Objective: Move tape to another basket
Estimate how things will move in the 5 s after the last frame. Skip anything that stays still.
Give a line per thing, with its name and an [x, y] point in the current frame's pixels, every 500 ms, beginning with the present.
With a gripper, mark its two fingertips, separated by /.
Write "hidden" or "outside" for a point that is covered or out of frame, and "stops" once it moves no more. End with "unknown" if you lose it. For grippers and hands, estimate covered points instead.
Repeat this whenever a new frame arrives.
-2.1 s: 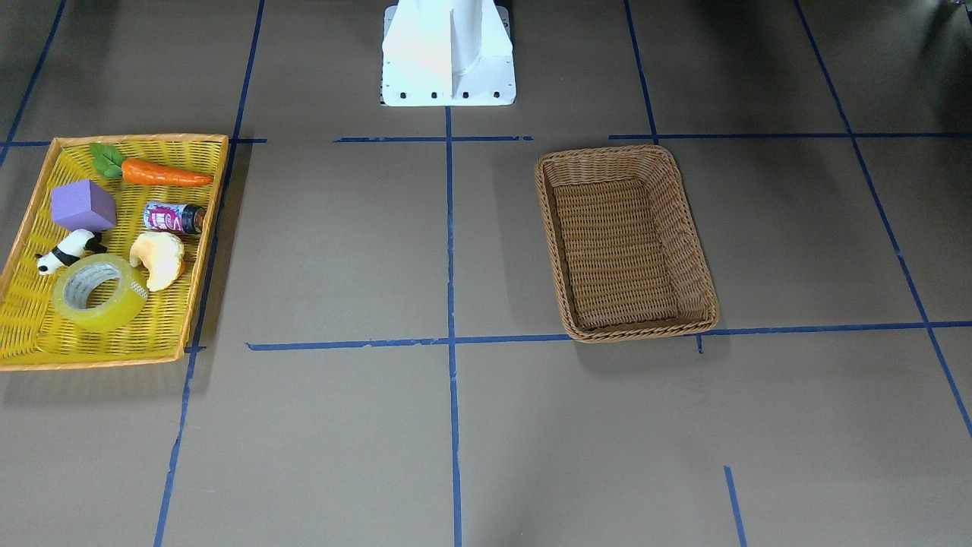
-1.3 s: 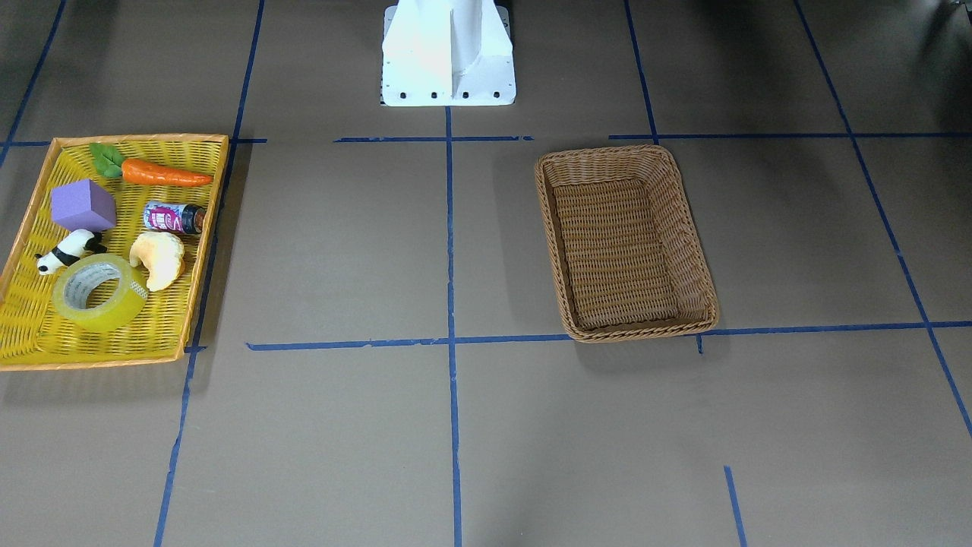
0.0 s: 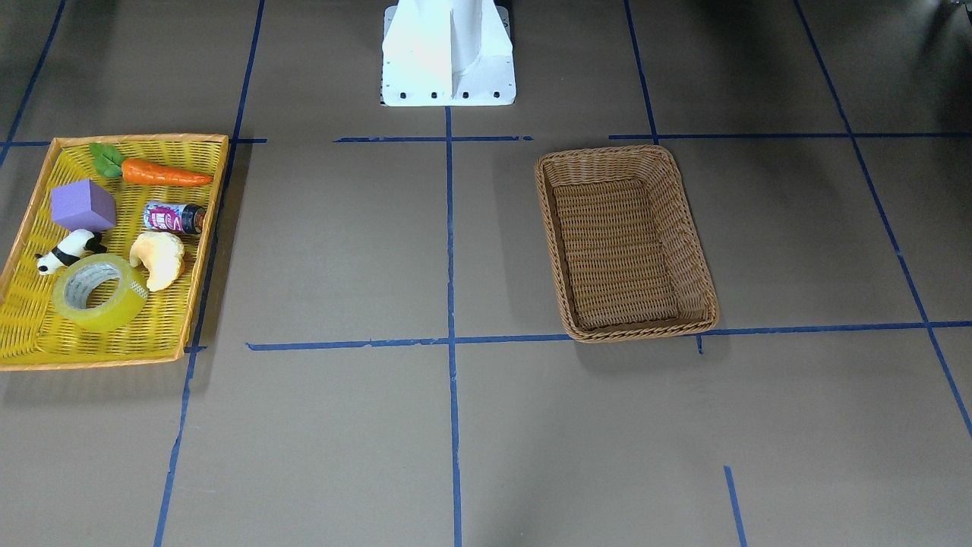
yellow tape roll: [100, 292] [100, 292] [100, 292] [100, 292] [100, 292] [102, 292] [105, 292] [108, 292] [129, 279] [151, 265] [202, 252]
pale toy croissant: [156, 258] [156, 258] [156, 258] [156, 258] [156, 258] [157, 258] [159, 257] [161, 257] [159, 266] [156, 277] [155, 283]
robot's right gripper: outside outside outside [73, 292]/[11, 299] [89, 294]/[28, 300] [100, 292]/[41, 297] [102, 292]/[47, 296] [92, 294]/[65, 296] [85, 285]/[72, 287] [106, 267]/[93, 270] [179, 255]/[167, 258]

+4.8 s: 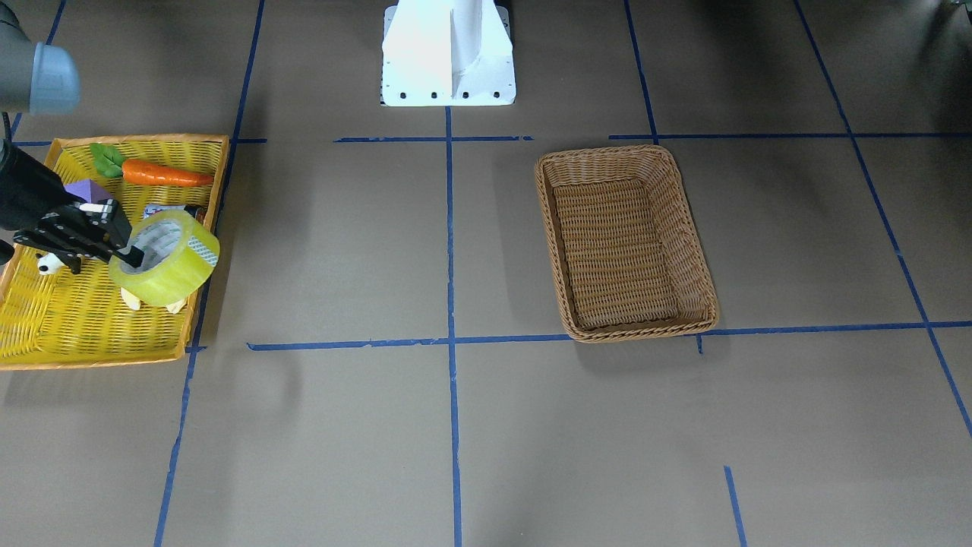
yellow tape roll: [164, 257] [247, 238] [318, 207] [356, 149] [390, 100] [416, 69] [443, 38] [458, 20] [462, 16] stops
robot's left gripper: outside outside/[954, 260] [871, 272]/[832, 268] [767, 224]/[747, 214] [695, 137]/[685, 116] [619, 79]/[618, 39] [563, 44]/outside [519, 23]/outside [491, 9]/outside [473, 0]/outside outside
robot's right gripper: [141, 260]/[128, 263] [234, 247]/[224, 250] [303, 213]/[295, 217] [350, 164]/[345, 170] [384, 107]/[381, 116] [415, 65]/[412, 76] [440, 40]/[437, 50] [450, 22]/[447, 33] stops

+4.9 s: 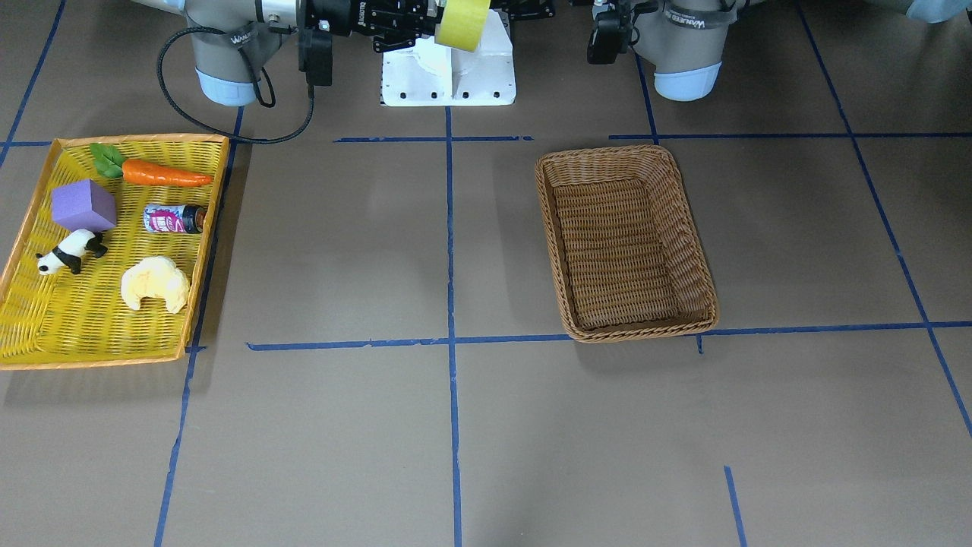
yellow tape roll: [463, 15] [482, 21] [507, 41] [532, 66] [562, 114] [592, 162] [614, 199] [625, 217] [625, 226] [620, 229] [614, 233]
robot's left gripper: outside outside [468, 1]/outside [517, 62]/[514, 54] [550, 120]/[542, 114] [577, 162]/[567, 159] [584, 194]/[573, 191] [599, 215]/[587, 213] [601, 218]/[589, 216] [629, 218]/[592, 214] [711, 205]/[650, 197]
robot's right gripper: [454, 19]/[451, 30] [452, 3]/[441, 41] outside/[437, 44] [430, 38]/[413, 81] [375, 127]/[344, 164] [264, 236]/[212, 259] [155, 272]/[85, 290] [47, 257]/outside outside outside outside

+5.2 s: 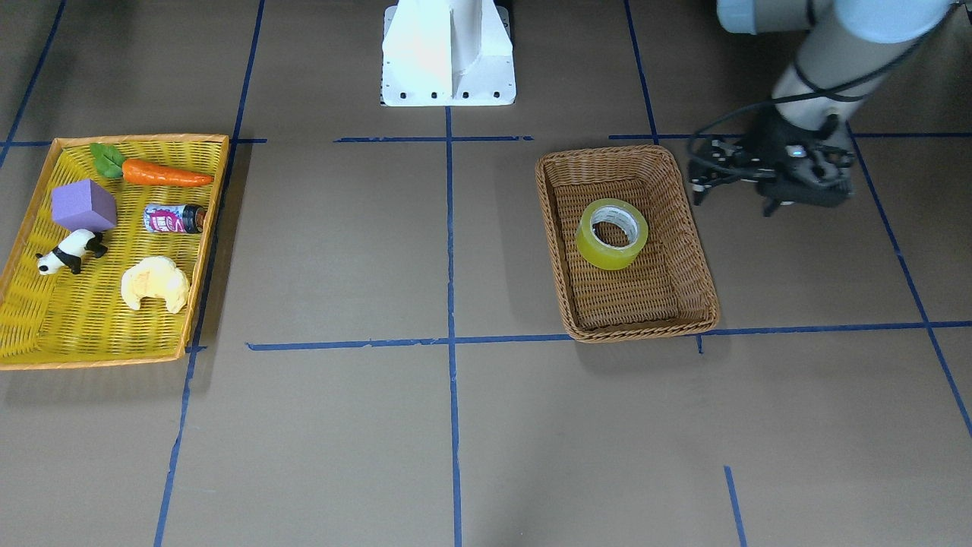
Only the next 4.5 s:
robot's left gripper: [757, 210]/[694, 200] [901, 225]/[834, 212] outside/[950, 228] outside outside outside outside stops

